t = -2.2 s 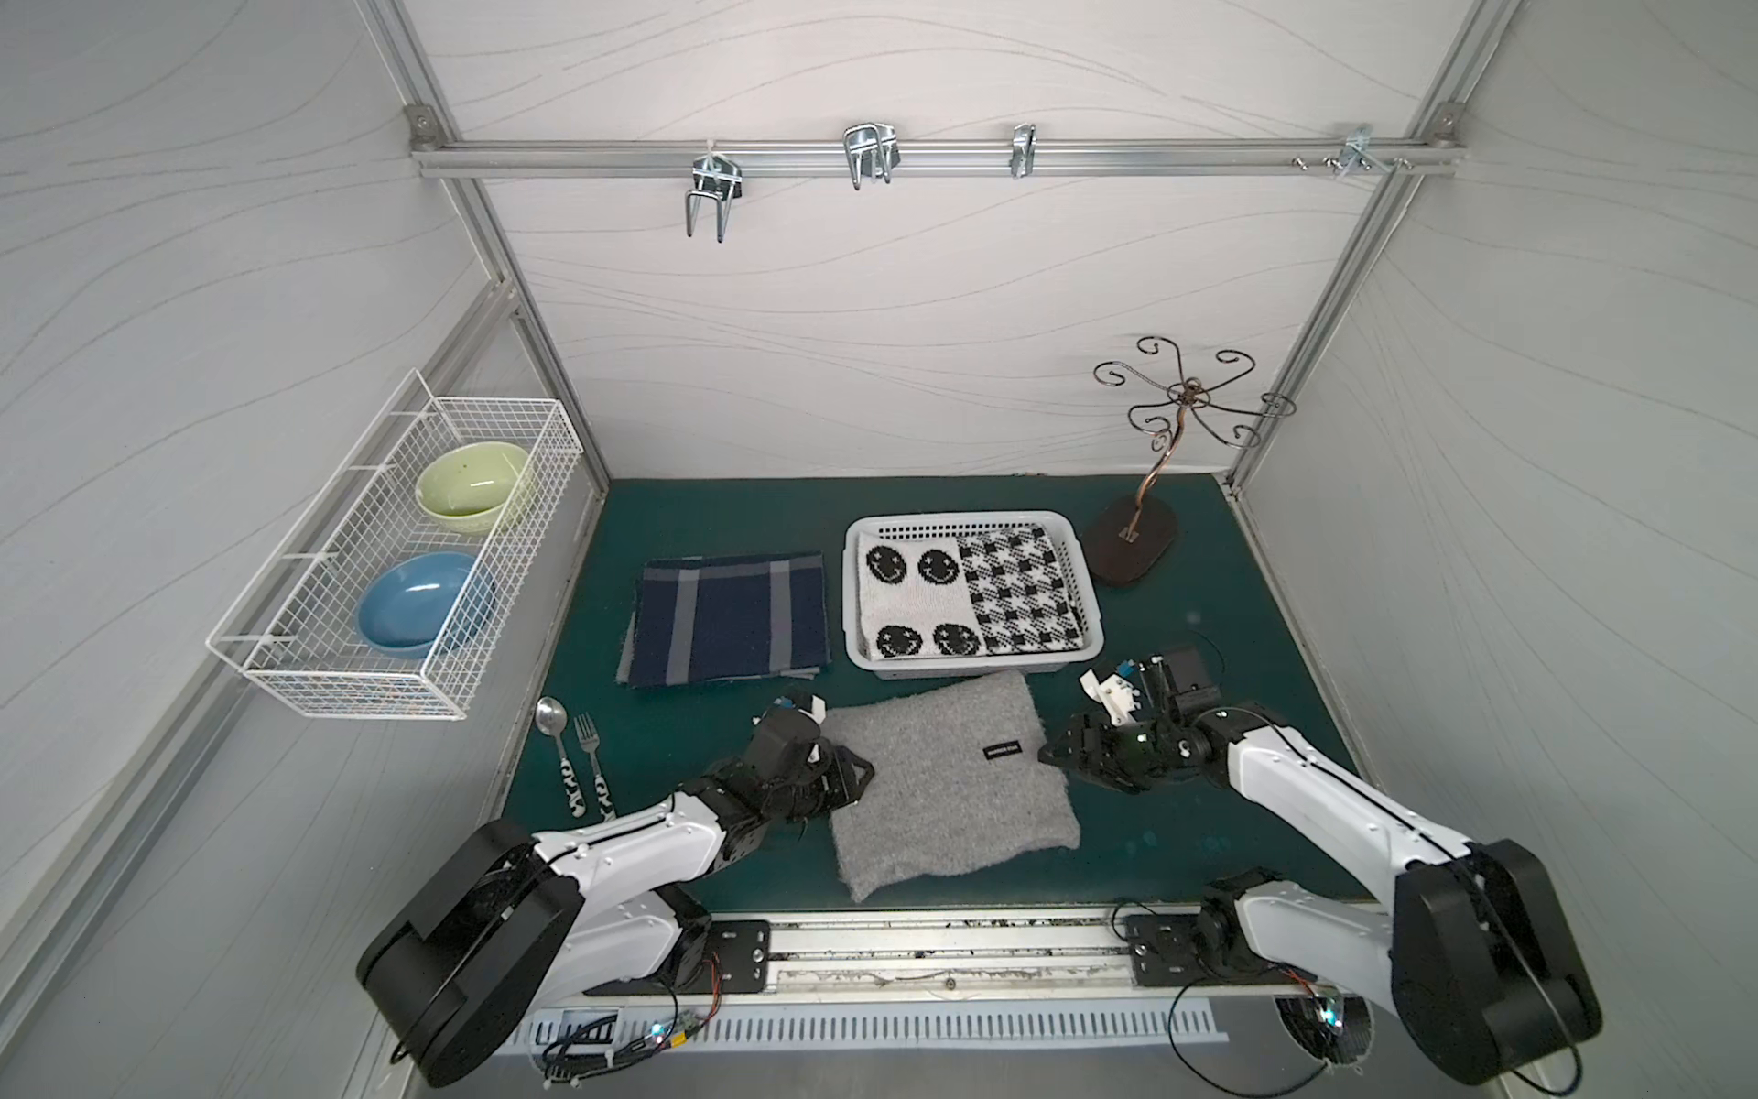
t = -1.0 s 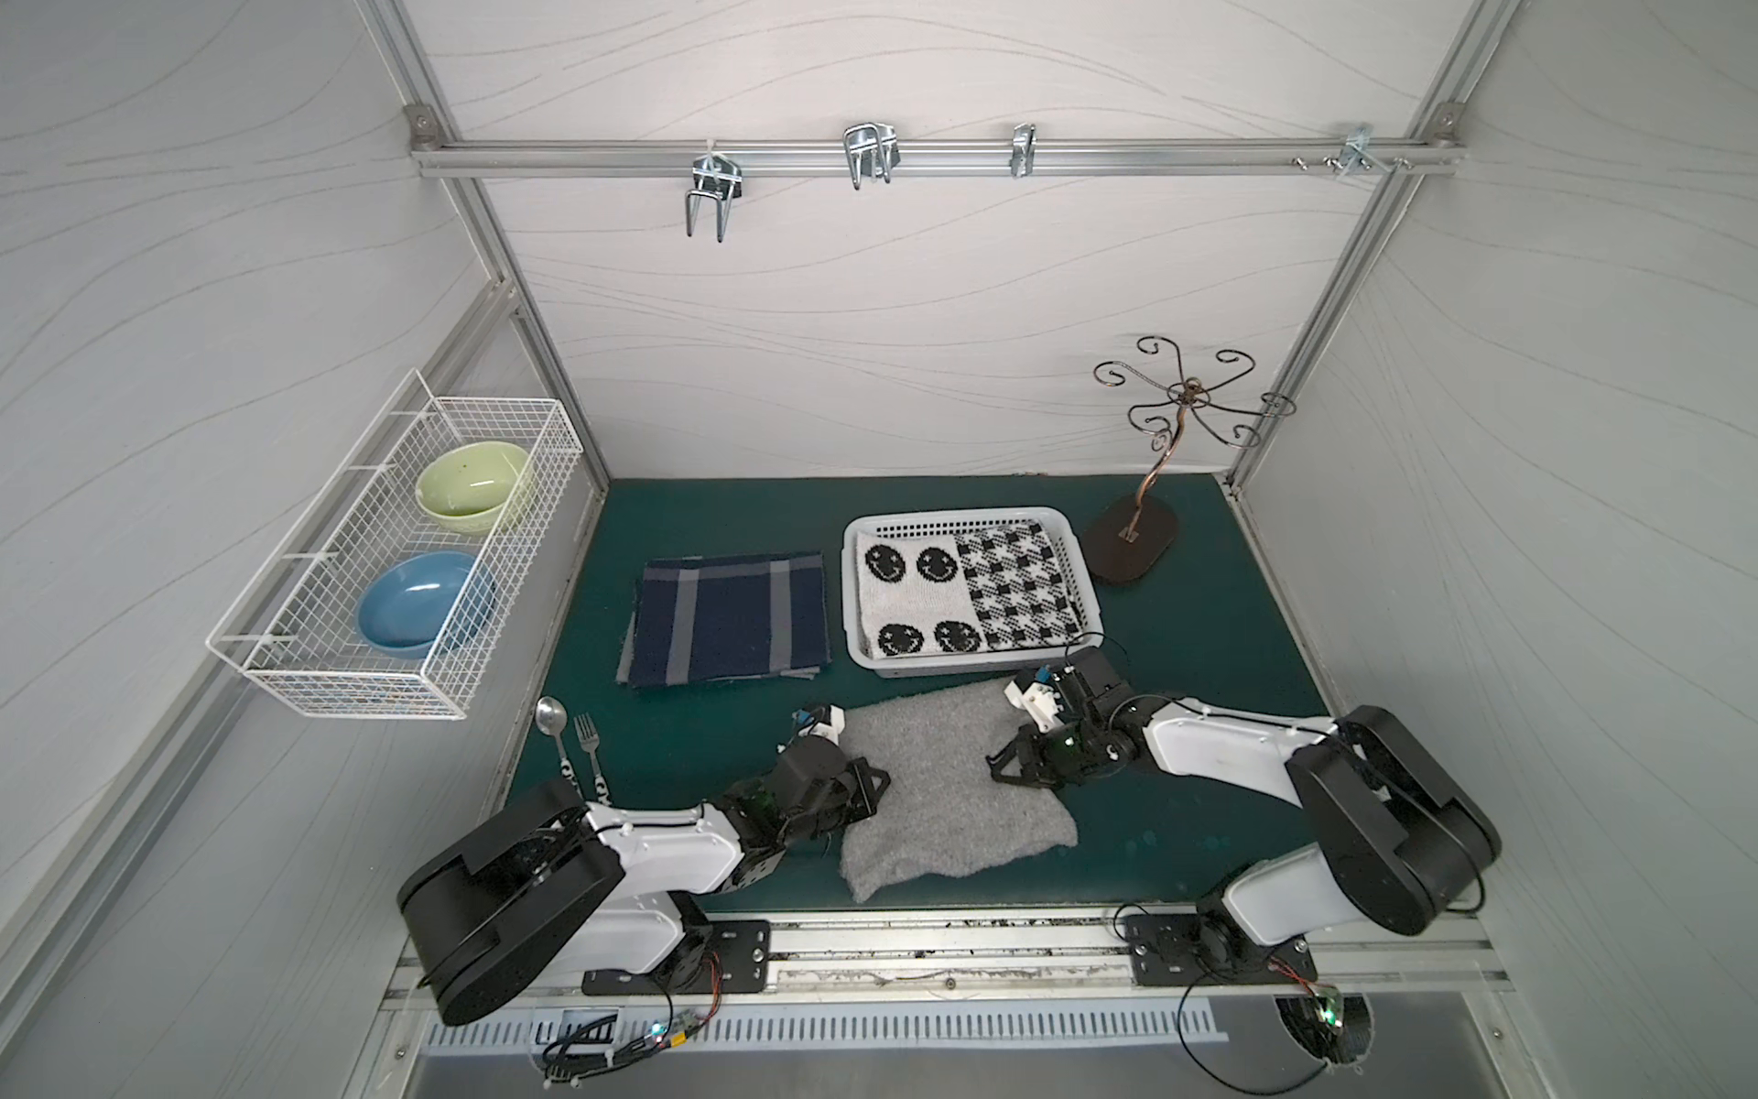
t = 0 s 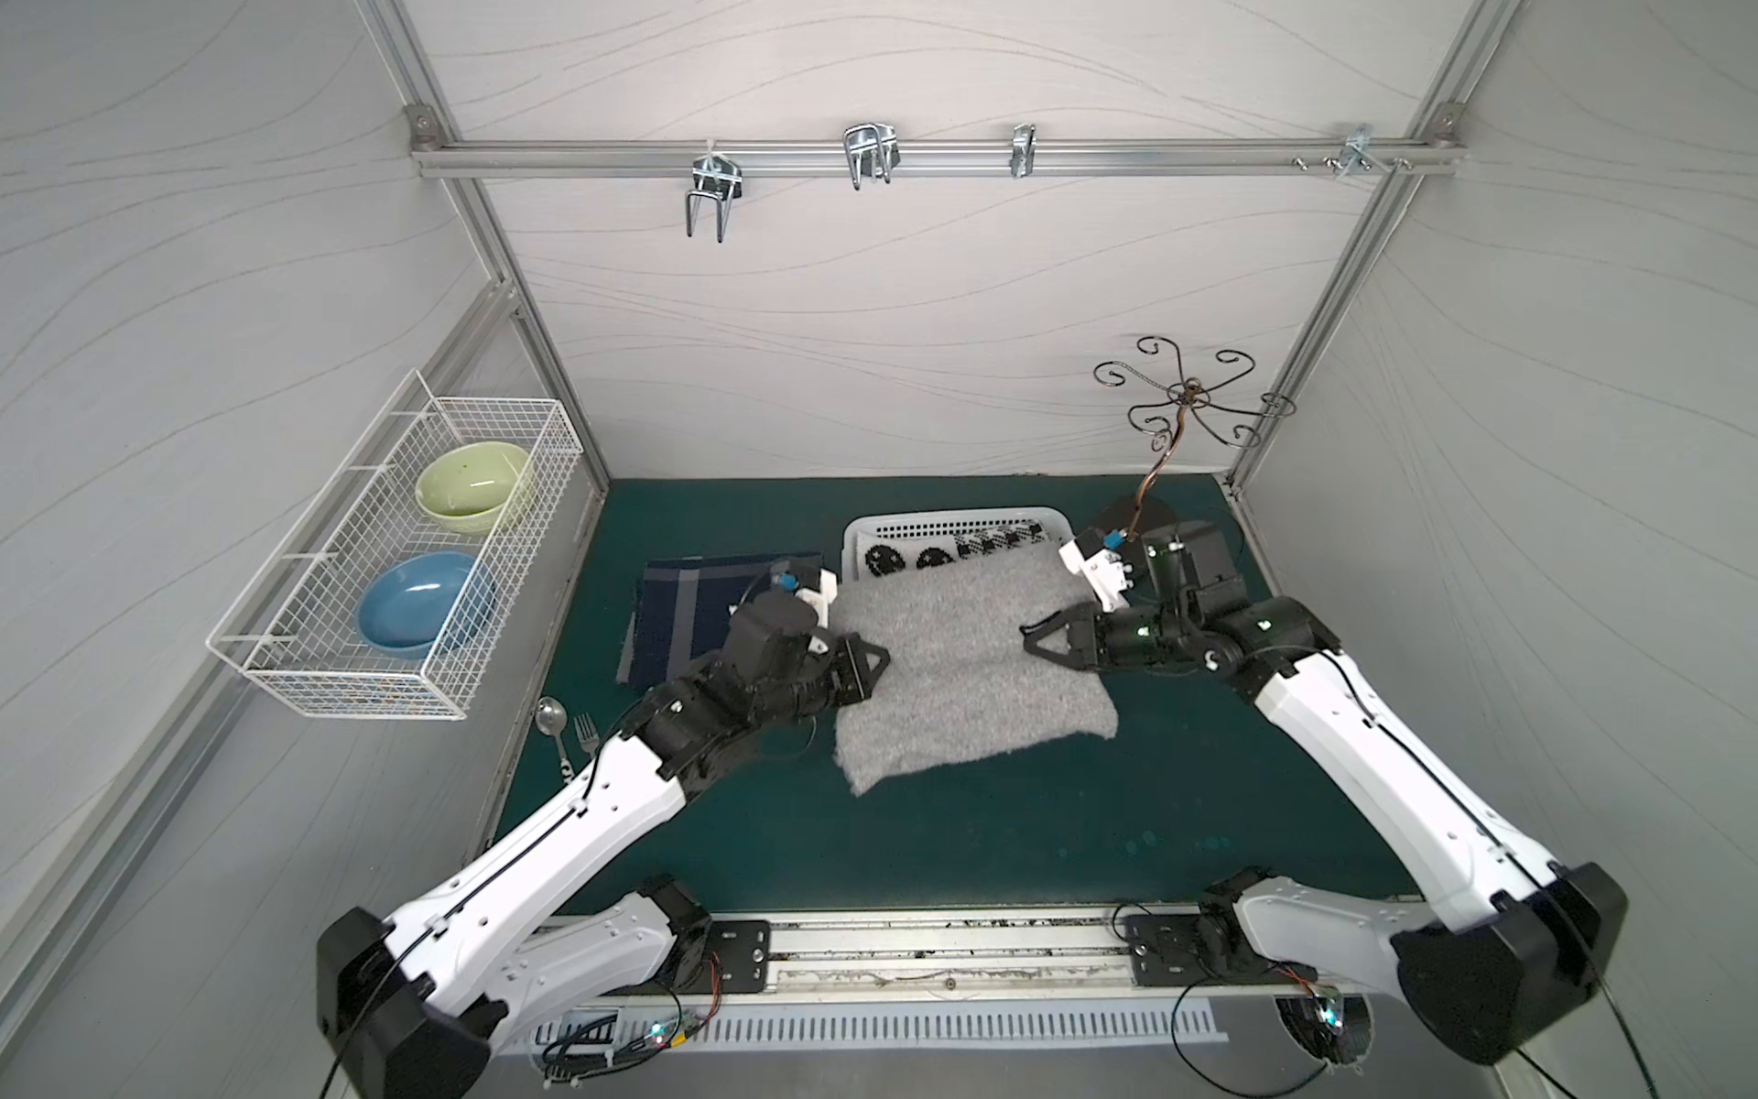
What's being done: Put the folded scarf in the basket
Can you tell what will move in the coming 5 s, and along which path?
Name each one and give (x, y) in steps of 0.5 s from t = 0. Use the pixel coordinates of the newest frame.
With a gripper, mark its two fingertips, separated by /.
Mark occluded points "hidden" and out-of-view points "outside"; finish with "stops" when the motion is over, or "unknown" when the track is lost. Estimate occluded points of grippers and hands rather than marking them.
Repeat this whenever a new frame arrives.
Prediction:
grey folded scarf: (967, 665) (978, 577) stops
navy striped folded scarf: (725, 621) (725, 621) (725, 621) (725, 621) (725, 621) (725, 621) (725, 621) (725, 621) (740, 638) (777, 689) (832, 772)
robot's left gripper: (880, 656)/(886, 655) (922, 554)/(928, 553) (909, 574)/(913, 573) (882, 579)/(905, 573) (841, 566)/(871, 561) (812, 571)/(842, 563) (760, 603)/(779, 595) (755, 625)/(769, 620) (765, 649)/(774, 645) (814, 708)/(822, 706) (869, 757)/(875, 756)
robot's right gripper: (1027, 645)/(1032, 645) (1022, 562)/(1027, 564) (1015, 581)/(1020, 583) (1028, 580)/(1053, 584) (1047, 578)/(1077, 580) (1063, 572)/(1096, 574) (1049, 626)/(1080, 621) (1037, 668)/(1064, 663) (1035, 722)/(1061, 715) (1018, 791)/(1045, 783) (970, 763)/(999, 755)

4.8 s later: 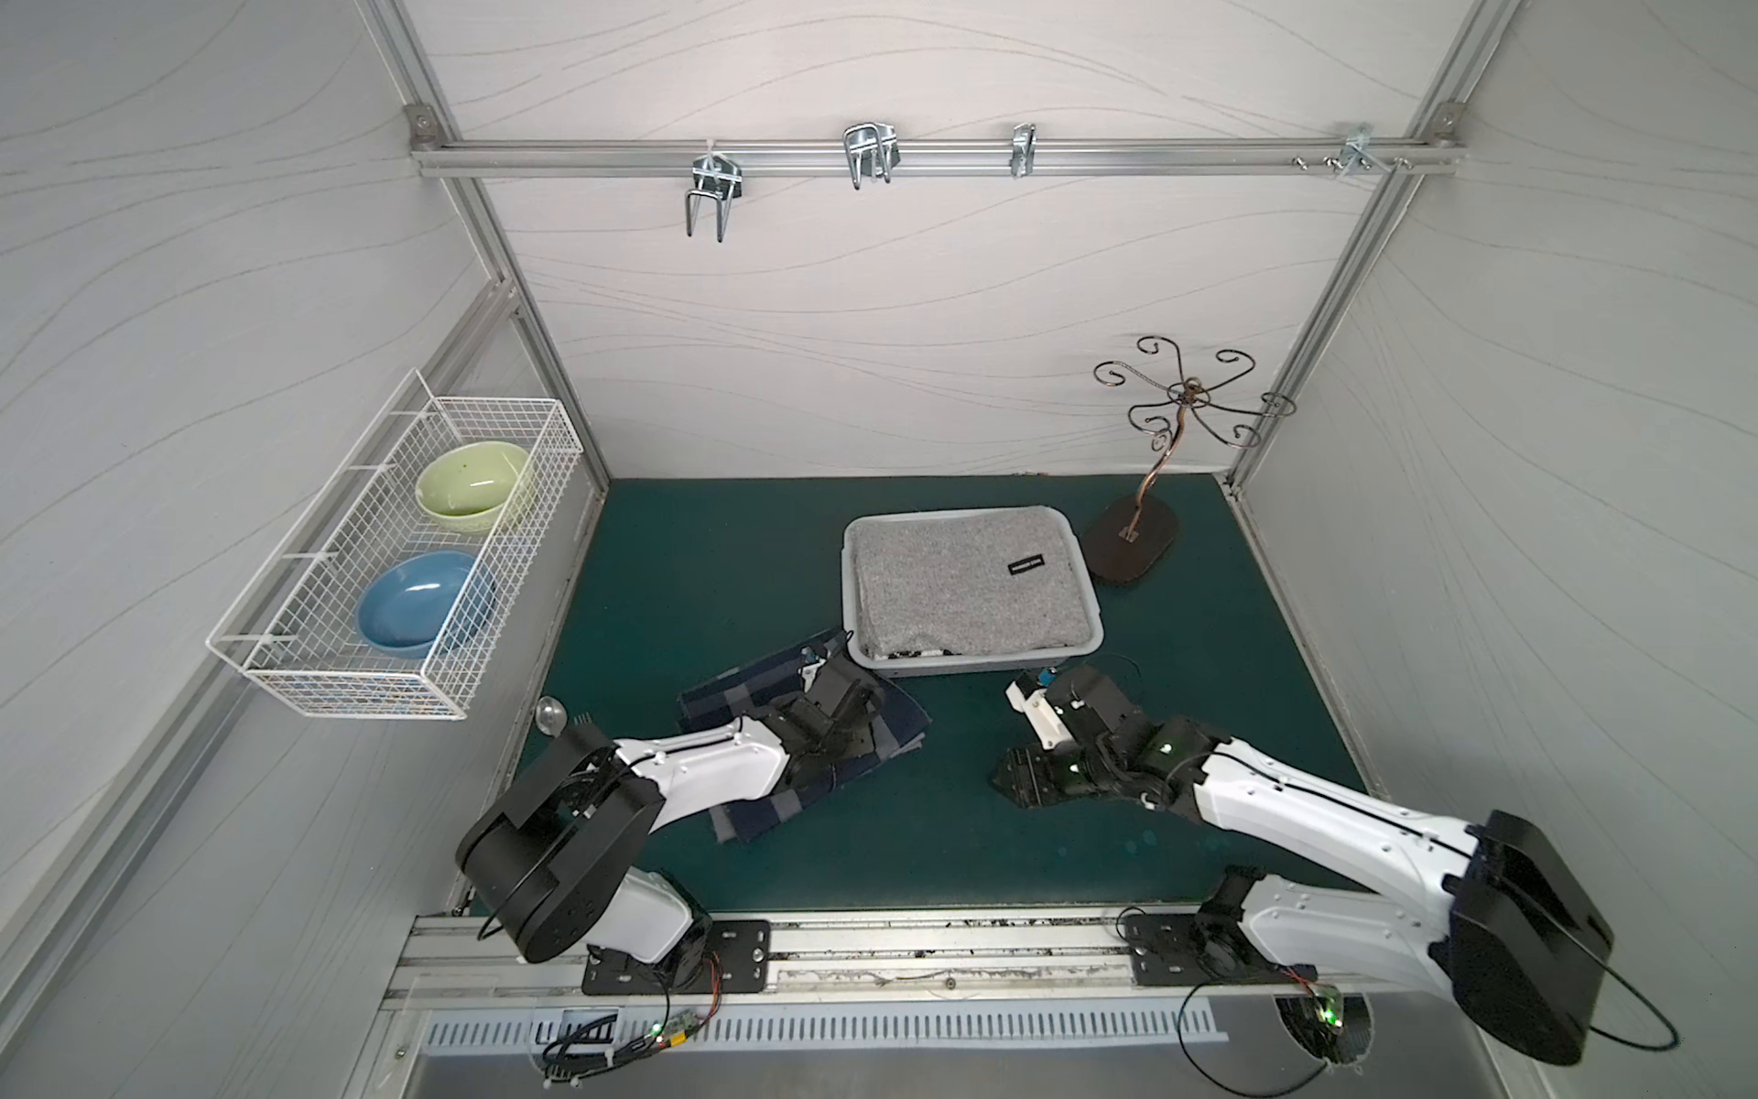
navy striped folded scarf: (799, 736) (866, 811) (868, 824) (857, 825) (856, 826) (907, 825) (945, 824) (945, 824) (945, 821) (949, 831) (968, 787)
robot's left gripper: (848, 735)/(854, 734) (926, 802)/(929, 802) (916, 828)/(937, 830) (884, 827)/(913, 829) (830, 817)/(863, 817) (819, 814)/(852, 813) (779, 821)/(845, 813) (806, 807)/(866, 799) (851, 781)/(891, 773) (895, 795)/(900, 794) (897, 781)/(903, 780)
robot's right gripper: (990, 783)/(1018, 777) (956, 755)/(988, 744) (940, 748)/(970, 736) (933, 777)/(959, 766) (920, 776)/(938, 770) (981, 796)/(983, 795) (1032, 812)/(1049, 814) (1034, 801)/(1063, 807) (996, 803)/(1023, 806) (990, 805)/(995, 806) (1018, 784)/(1023, 783)

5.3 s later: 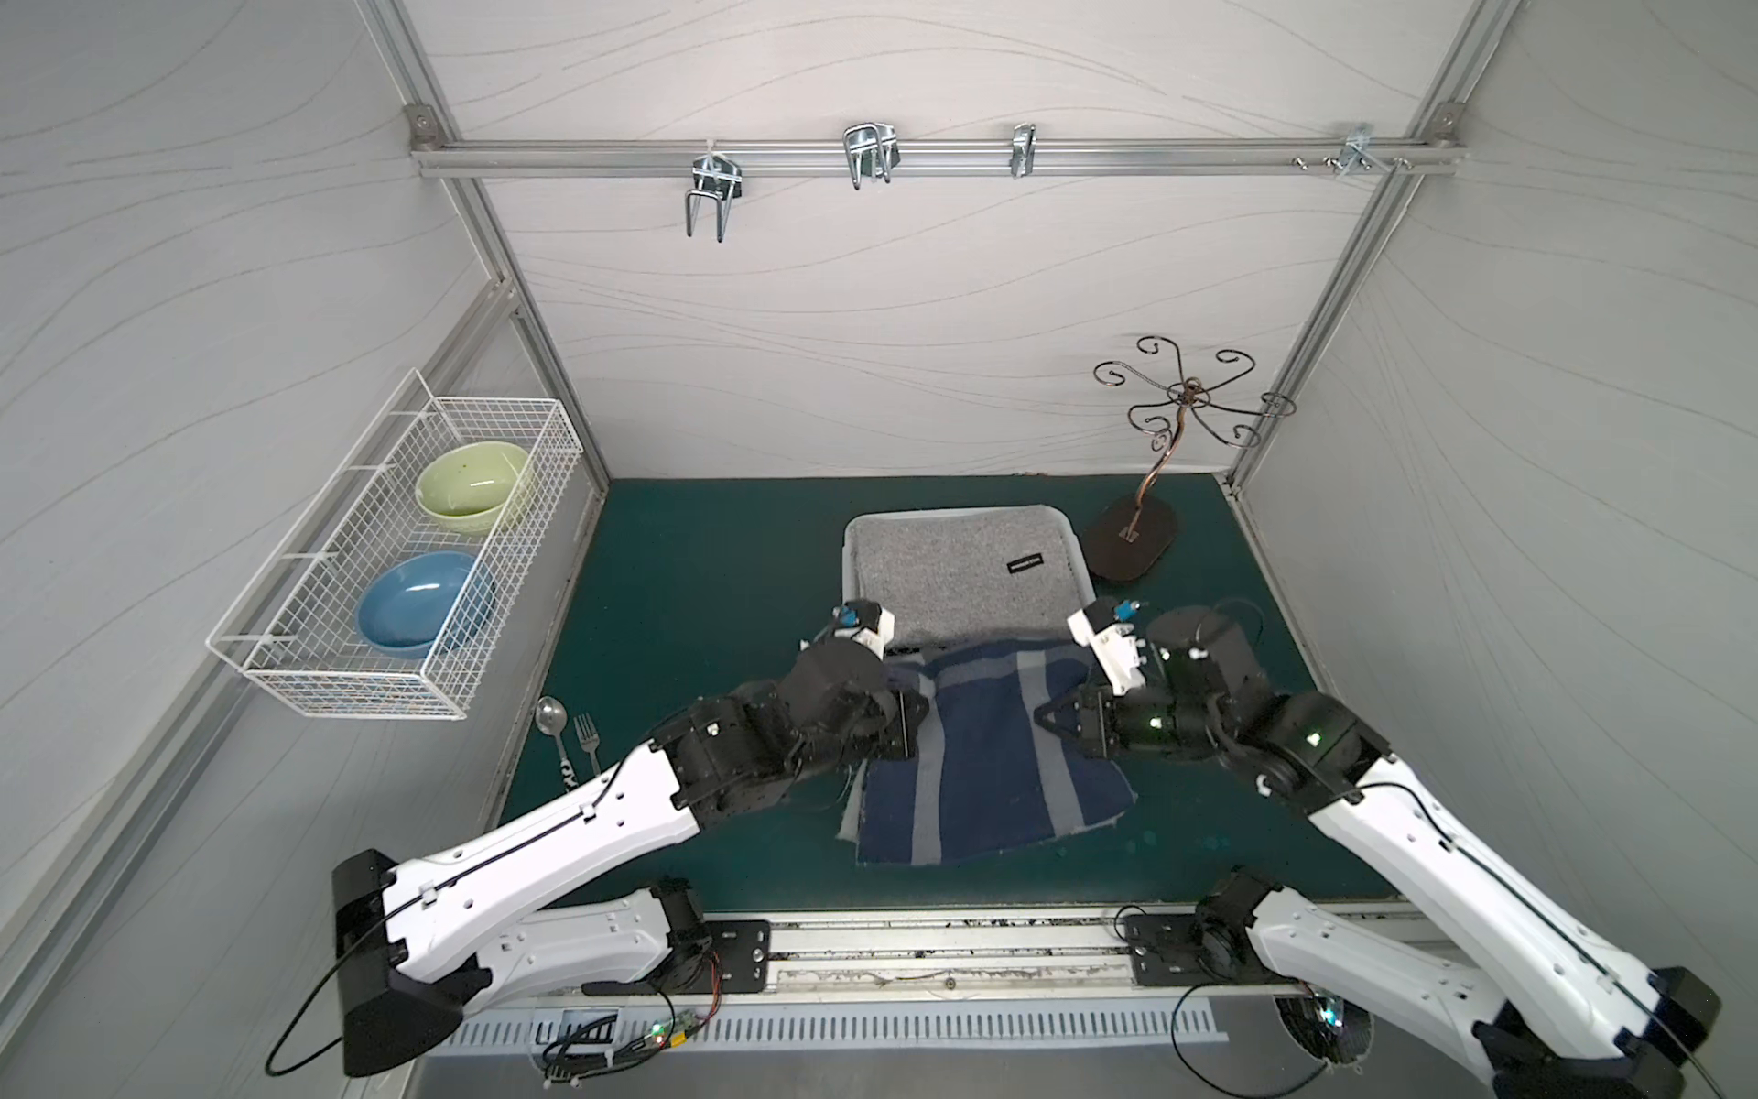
navy striped folded scarf: (981, 750) (986, 596) (980, 565) stops
robot's left gripper: (918, 702)/(924, 702) (931, 545)/(937, 545) (913, 527)/(919, 526) (892, 549)/(914, 544) (861, 548)/(911, 540) (830, 502)/(898, 492) (879, 559)/(919, 551) (839, 549)/(888, 541) (726, 653)/(798, 650) (687, 653)/(756, 647) (695, 631)/(760, 627)
robot's right gripper: (1038, 716)/(1043, 715) (1044, 572)/(1049, 574) (1017, 539)/(1022, 541) (1019, 556)/(1031, 560) (1033, 558)/(1052, 563) (1058, 533)/(1080, 536) (1020, 558)/(1035, 561) (1055, 546)/(1079, 549) (1104, 636)/(1165, 644) (1099, 641)/(1158, 643) (1095, 629)/(1154, 624)

